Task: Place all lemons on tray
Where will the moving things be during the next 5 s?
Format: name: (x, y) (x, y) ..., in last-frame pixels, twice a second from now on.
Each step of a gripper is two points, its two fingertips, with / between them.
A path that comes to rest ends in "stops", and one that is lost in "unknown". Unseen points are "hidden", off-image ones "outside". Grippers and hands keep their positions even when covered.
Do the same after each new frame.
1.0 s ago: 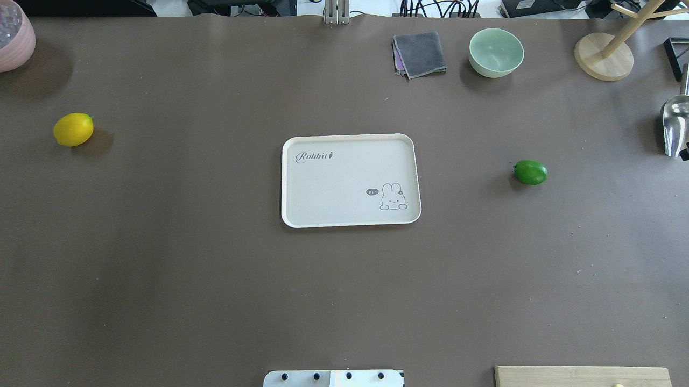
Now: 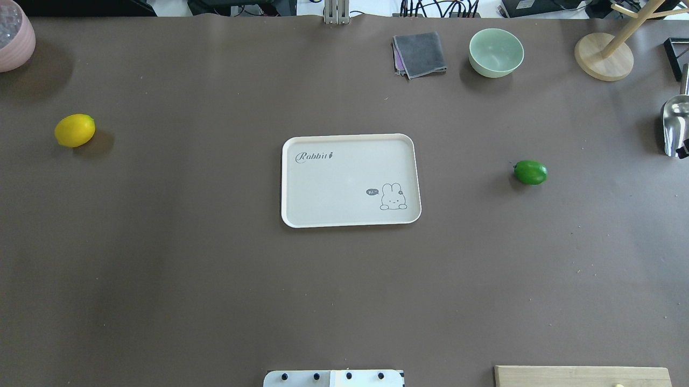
green lemon: (530, 172) (530, 172) (530, 172) (530, 172) (530, 172) (530, 172) (530, 172) (530, 172) (532, 170) (512, 161) (452, 171)
robot's left gripper: outside outside outside outside outside outside outside outside/(4, 143) outside/(15, 145) (27, 112)/(51, 135) (57, 108)/(77, 132)
robot's right gripper: (680, 154)/outside (674, 156)/outside (668, 154)/outside (646, 153)/(677, 142) (600, 152)/(625, 135) (546, 169)/(567, 145) (524, 182)/(540, 155) (523, 180)/(536, 152) (522, 180)/(531, 162) (506, 163)/(516, 147) (443, 172)/(458, 161)

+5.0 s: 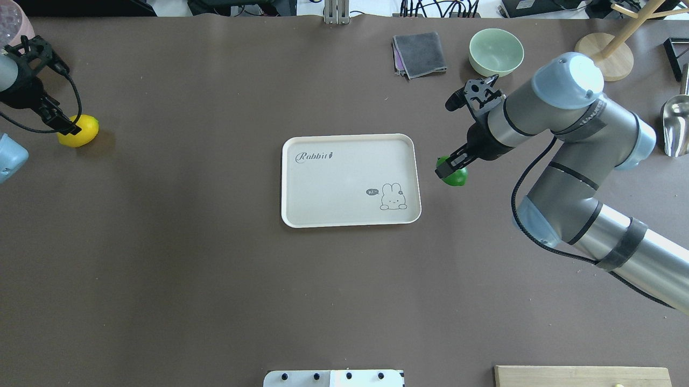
yellow lemon: (78, 130) (79, 129) (89, 124) (155, 123) (247, 159) (308, 180) (333, 182) stops
green lemon: (452, 171) (417, 192) (403, 195) (390, 197) (378, 198) stops
robot's left gripper: (57, 108)/(77, 132) (63, 116)/(82, 140) (83, 115)/(97, 129) (144, 113)/(163, 122) (238, 151)/(261, 156) (298, 173)/(324, 176) (270, 165)/(308, 168) (148, 140)/(186, 146) outside/(26, 135) outside outside
robot's right gripper: (443, 172)/(458, 161) (402, 190)/(421, 182) (386, 193)/(407, 186) (375, 194)/(397, 188) (376, 183)/(412, 174) (432, 165)/(468, 156) (505, 158)/(540, 148) (567, 146)/(605, 139) (632, 139)/(673, 135) outside outside

